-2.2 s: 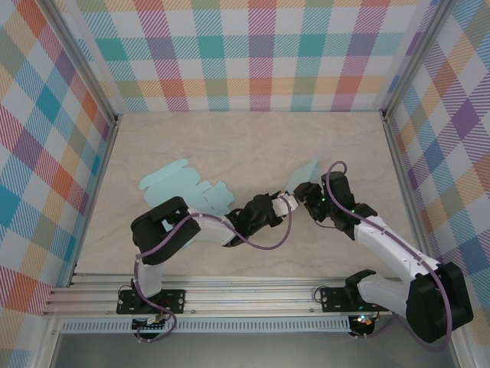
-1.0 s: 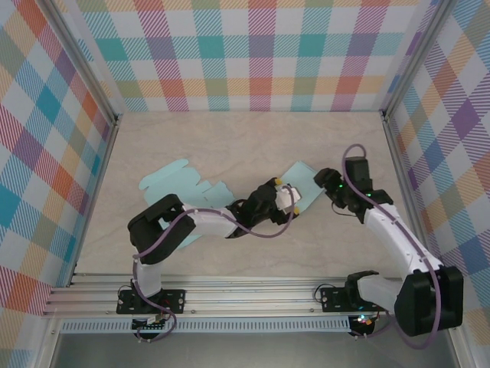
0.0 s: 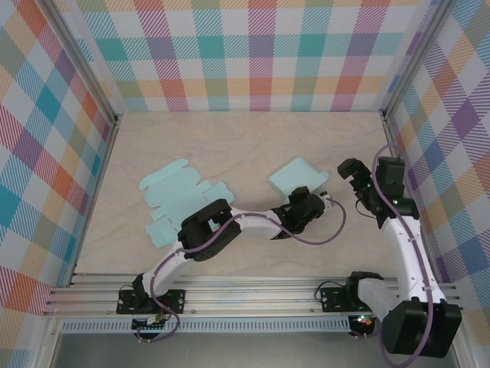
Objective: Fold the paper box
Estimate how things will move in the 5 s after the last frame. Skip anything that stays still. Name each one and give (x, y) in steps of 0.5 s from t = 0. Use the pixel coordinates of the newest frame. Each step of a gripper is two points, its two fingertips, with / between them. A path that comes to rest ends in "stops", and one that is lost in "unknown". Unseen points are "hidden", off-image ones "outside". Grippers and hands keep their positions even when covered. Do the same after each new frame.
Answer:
light blue folded paper box: (296, 180) (295, 180) (295, 179) (285, 191) (281, 193) (281, 192) (281, 191) (281, 196) (279, 195) (278, 191) (277, 188)
robot's left gripper: (305, 189)/(307, 195) (302, 188)/(302, 188) (297, 179)/(297, 179) (278, 183)/(278, 183) (276, 180)/(276, 180) (277, 178)/(277, 178) (277, 177)/(277, 177) stops
robot's right gripper: (344, 168)/(361, 189) (345, 168)/(362, 189) (338, 172)/(357, 190) (323, 174)/(340, 184) (303, 177)/(322, 179) (296, 175)/(314, 172) (300, 177)/(307, 175) (300, 178)/(302, 178) (303, 175)/(308, 175) (303, 174)/(315, 172) (301, 182)/(312, 179)

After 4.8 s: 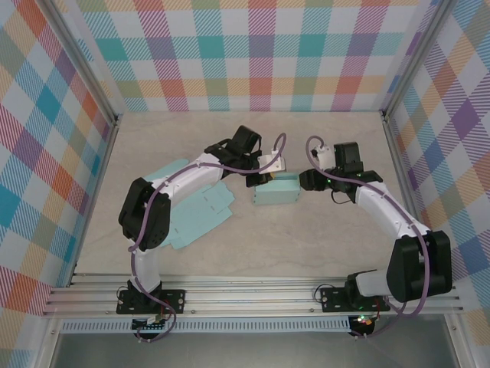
robot's left gripper: (273, 176)/(273, 176) (275, 175)/(275, 175) (275, 177)/(275, 177) (275, 177)/(275, 177) (274, 166)/(276, 174) (263, 154)/(272, 169) (249, 157)/(256, 168) (232, 153)/(243, 161) (241, 165)/(251, 172) (244, 173)/(249, 177) (249, 175)/(250, 175)
robot's right gripper: (301, 178)/(312, 175) (302, 181)/(314, 178) (300, 178)/(307, 176) (301, 179)/(306, 178) (300, 178)/(300, 178) stops

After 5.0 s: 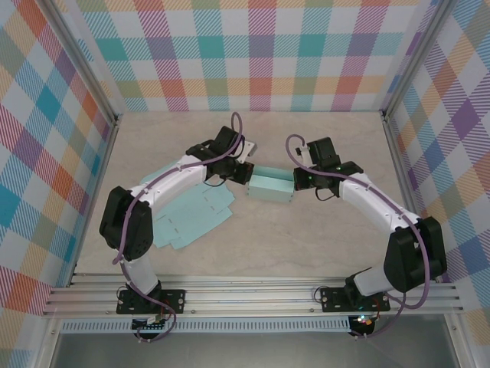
light blue folded paper box: (271, 184) (272, 186) (272, 186) (272, 186) (271, 186) (269, 188) (264, 189) (263, 195) (265, 196) (268, 199) (271, 202)
robot's left gripper: (249, 175)/(249, 175) (251, 179)/(251, 179) (252, 177)/(252, 177) (252, 176)/(252, 176) (250, 177)/(250, 177) (248, 177)/(252, 178) (240, 173)/(257, 175) (227, 171)/(247, 168) (237, 180)/(250, 178) (241, 188)/(252, 187) (245, 190)/(251, 189)
robot's right gripper: (297, 177)/(297, 177) (295, 177)/(295, 177) (295, 176)/(295, 176) (295, 174)/(295, 174) (293, 176)/(293, 176) (293, 179)/(293, 179) (289, 180)/(289, 180) (287, 181)/(287, 181) (286, 181)/(286, 181) (285, 186)/(290, 185) (286, 189)/(301, 187)

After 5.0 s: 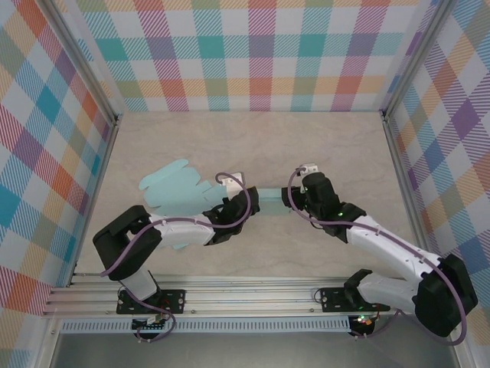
light blue folded paper box: (271, 202) (271, 202) (271, 201) (270, 201) (268, 201) (272, 191) (276, 181) (279, 171) (306, 169) (303, 173) (303, 173)
robot's left gripper: (245, 190)/(251, 189) (245, 190)/(249, 189) (246, 189)/(247, 189) (242, 189)/(248, 189) (243, 174)/(265, 182) (255, 186)/(267, 206) (260, 190)/(263, 198) (273, 168)/(277, 176) (300, 164)/(303, 176) (280, 166)/(290, 190) (189, 171)/(219, 176)
robot's right gripper: (286, 189)/(301, 187) (282, 193)/(299, 194) (287, 193)/(291, 194) (288, 193)/(292, 194) (287, 193)/(291, 194) (286, 193)/(290, 194) (287, 200)/(296, 201) (313, 189)/(340, 195) (334, 190)/(364, 198) (336, 186)/(366, 194) (297, 174)/(325, 177)

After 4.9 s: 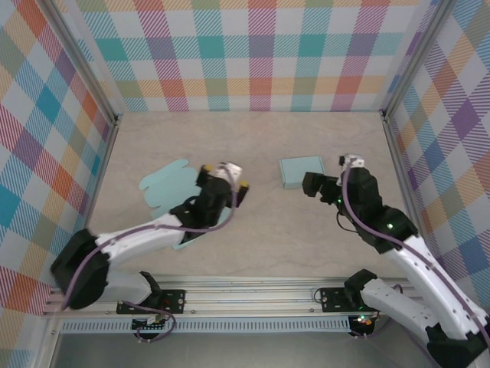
light blue flat box blank: (185, 205) (185, 205) (185, 205) (188, 202) (199, 193) (218, 176) (217, 179) (215, 182) (214, 183) (224, 182) (225, 182)
robot's left gripper: (213, 168)/(240, 180) (151, 193)/(180, 185) (138, 201)/(166, 189) (149, 201)/(175, 190) (165, 165)/(192, 162) (206, 125)/(221, 141) (236, 138)/(241, 159) (243, 154)/(243, 157) (239, 158)/(239, 158) (230, 153)/(230, 154) (226, 148)/(226, 148)
robot's right gripper: (309, 175)/(338, 179) (253, 182)/(269, 183) (227, 195)/(239, 195) (226, 199)/(227, 199) (237, 179)/(237, 179) (253, 166)/(253, 166) (256, 161)/(256, 161) (257, 163)/(257, 163) (264, 176)/(276, 157) (273, 186)/(288, 165) (271, 180)/(271, 180)

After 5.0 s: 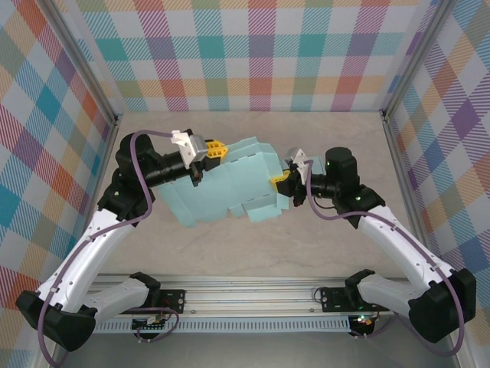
light blue flat box blank: (225, 182) (243, 164) (245, 180) (248, 179) (240, 169) (238, 176) (237, 185) (237, 192) (237, 193) (234, 187) (237, 175)
robot's left gripper: (226, 148)/(226, 148) (214, 124)/(224, 145) (222, 139)/(227, 154) (227, 155)/(227, 155) (221, 142)/(233, 164) (228, 133)/(236, 151) (236, 146)/(236, 146) (232, 150)/(232, 151) (225, 149)/(226, 149) (218, 144)/(221, 147) (217, 127)/(224, 147)
robot's right gripper: (271, 180)/(271, 180) (274, 172)/(274, 172) (273, 181)/(273, 180) (272, 175)/(272, 175) (265, 166)/(265, 165) (262, 172)/(262, 172) (261, 174)/(261, 173) (269, 177)/(275, 167) (269, 171)/(273, 165) (267, 167)/(267, 167) (264, 163)/(264, 163)

